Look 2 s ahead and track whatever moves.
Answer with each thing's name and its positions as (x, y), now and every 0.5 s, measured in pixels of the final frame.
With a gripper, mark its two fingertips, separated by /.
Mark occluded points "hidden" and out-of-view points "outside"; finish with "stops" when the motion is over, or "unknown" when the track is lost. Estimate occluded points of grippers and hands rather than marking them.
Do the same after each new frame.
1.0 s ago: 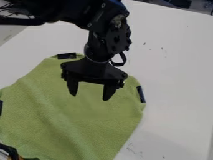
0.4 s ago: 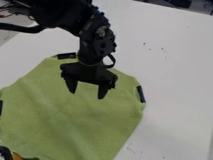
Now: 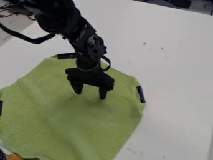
green cloth with black tabs: (68, 113) (76, 104) (81, 98) stops
black robot gripper: (79, 94)/(102, 99) (87, 83)/(109, 87) (92, 72)/(113, 76) (92, 61)/(113, 67) (91, 50)/(113, 58)

